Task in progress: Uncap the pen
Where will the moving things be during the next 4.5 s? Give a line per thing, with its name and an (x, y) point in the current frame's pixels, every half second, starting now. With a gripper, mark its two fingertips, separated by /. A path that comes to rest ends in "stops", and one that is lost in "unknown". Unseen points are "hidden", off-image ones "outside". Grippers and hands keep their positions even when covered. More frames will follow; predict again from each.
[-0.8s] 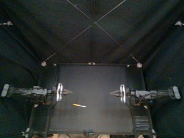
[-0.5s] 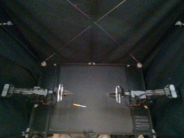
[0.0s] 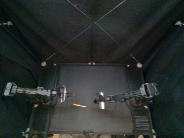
white pen body: (81, 106) (81, 106) (81, 106) (82, 107) (83, 104) (86, 99) (87, 96) (86, 95) (88, 95) (90, 95)
orange pen cap: (76, 105) (76, 105) (76, 105) (76, 106) (77, 104) (80, 99) (81, 96) (80, 94) stops
robot's left gripper: (74, 95)/(74, 95) (74, 95)/(74, 95) (74, 95)/(74, 95) (74, 95)/(74, 95) (75, 94)/(74, 96) (77, 92)/(76, 98) (79, 92)/(79, 98) (79, 92)/(79, 98) (79, 93)/(79, 96) (78, 93)/(78, 96)
robot's right gripper: (96, 105)/(96, 105) (89, 110)/(89, 105) (86, 111)/(86, 105) (86, 110)/(86, 107) (88, 107)/(88, 105) (91, 101)/(91, 99) (91, 99)/(91, 97) (91, 98)/(91, 96) (92, 98)/(92, 96) (96, 97)/(96, 96)

